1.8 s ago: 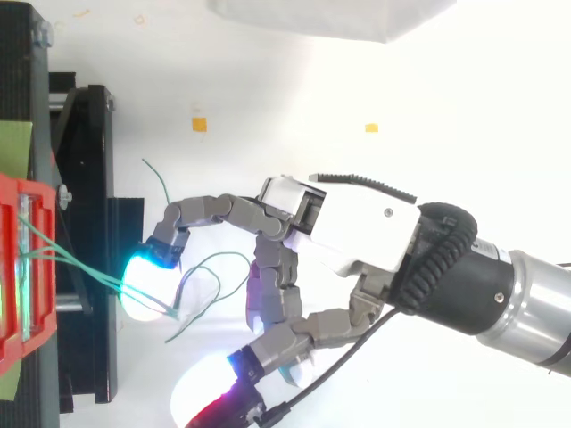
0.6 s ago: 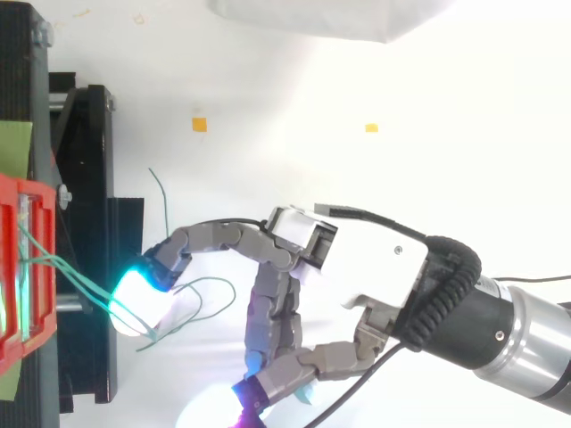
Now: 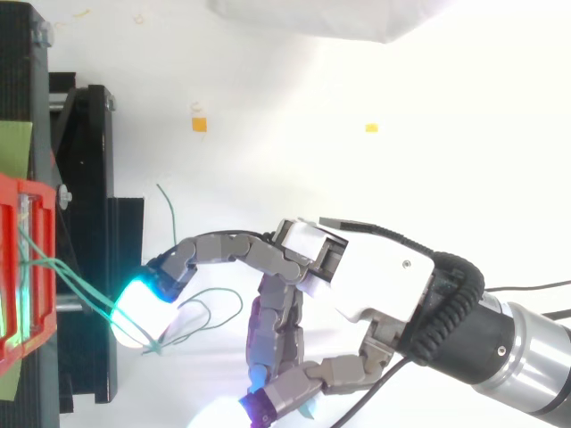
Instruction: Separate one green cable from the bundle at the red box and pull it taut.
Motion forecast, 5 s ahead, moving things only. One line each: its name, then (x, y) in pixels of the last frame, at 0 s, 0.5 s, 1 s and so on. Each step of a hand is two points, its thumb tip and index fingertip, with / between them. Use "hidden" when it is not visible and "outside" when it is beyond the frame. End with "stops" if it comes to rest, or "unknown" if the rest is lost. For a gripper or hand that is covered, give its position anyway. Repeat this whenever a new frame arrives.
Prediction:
green cable: (141, 330) (141, 380) (150, 364) (161, 330) (169, 296) (175, 277) (178, 280) (182, 283) (188, 281) (186, 273) (183, 263)
green cable: (137, 340) (136, 387) (145, 368) (157, 333) (165, 301) (171, 282) (174, 285) (177, 288) (183, 287) (181, 275) (178, 263)
green cable: (120, 311) (126, 358) (136, 347) (147, 321) (150, 290) (153, 272) (157, 274) (161, 276) (165, 275) (159, 299) (152, 326)
robot hand: (189, 426)/(128, 342) (210, 426)/(130, 403) (220, 426)/(137, 421) (227, 426)/(145, 426) (230, 408)/(169, 355) (234, 395)/(187, 312) (241, 391)/(198, 315) (247, 388)/(209, 318) (253, 383)/(216, 316) (260, 377)/(222, 309) (268, 373)/(227, 303)

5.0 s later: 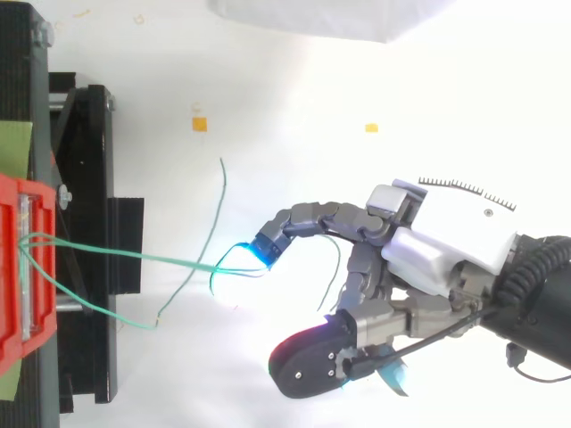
green cable: (183, 263) (187, 260) (191, 259) (193, 257) (200, 234) (223, 188) (232, 176) (225, 190) (219, 204) (215, 223) (201, 274)
green cable: (178, 263) (184, 260) (187, 259) (190, 256) (195, 242) (218, 196) (208, 190) (167, 221) (127, 251) (157, 265) (143, 259)
green cable: (152, 326) (145, 329) (115, 330) (108, 321) (120, 322) (119, 320) (116, 315) (115, 314) (114, 313) (120, 322) (108, 313)
robot hand: (268, 373)/(227, 303) (272, 264)/(235, 313) (260, 269)/(240, 319) (265, 254)/(245, 318) (270, 227)/(255, 282) (280, 207)/(280, 211) (289, 189)/(295, 180) (290, 185)/(296, 182) (292, 181)/(296, 185) (286, 198)/(288, 201) (264, 255)/(259, 269)

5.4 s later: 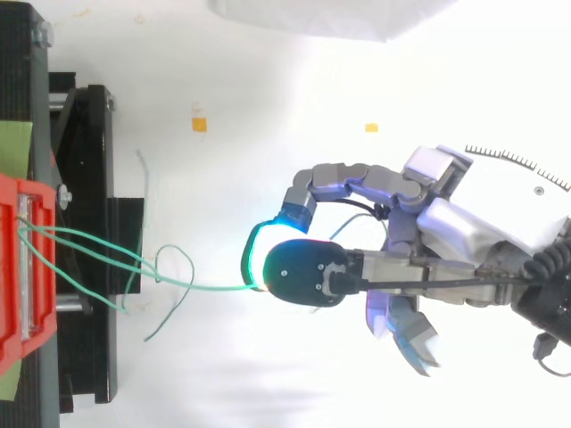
green cable: (198, 288) (195, 297) (192, 307) (180, 319) (177, 321) (177, 321) (177, 321) (177, 321) (177, 320) (178, 319) (198, 312)
green cable: (116, 307) (118, 313) stops
robot hand: (264, 271)/(261, 286) (259, 276)/(253, 291) (254, 280)/(245, 297) (240, 289)/(226, 309) (236, 291)/(222, 311) (236, 291)/(222, 311) (237, 291)/(222, 311) (237, 290)/(223, 310) (237, 290)/(223, 310) (239, 288)/(224, 309) (271, 290)/(262, 309)

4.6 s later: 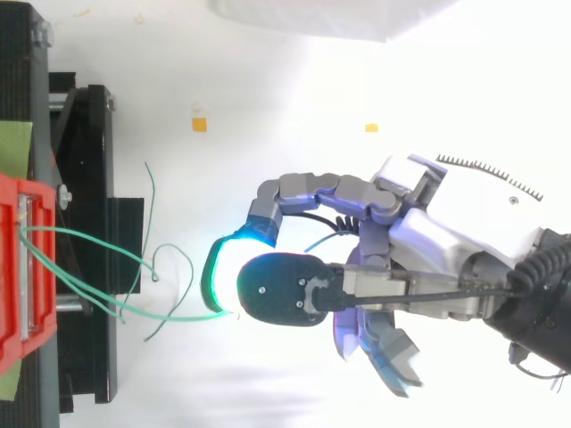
green cable: (178, 319) (202, 310) (223, 301) (244, 297) (252, 290) (243, 301) (226, 315) stops
robot hand: (239, 288)/(225, 309) (280, 288)/(270, 307) (325, 276)/(309, 298) (375, 254)/(354, 279) (398, 250)/(372, 276) (394, 255)/(365, 283) (390, 264)/(351, 296) (389, 266)/(348, 299) stops

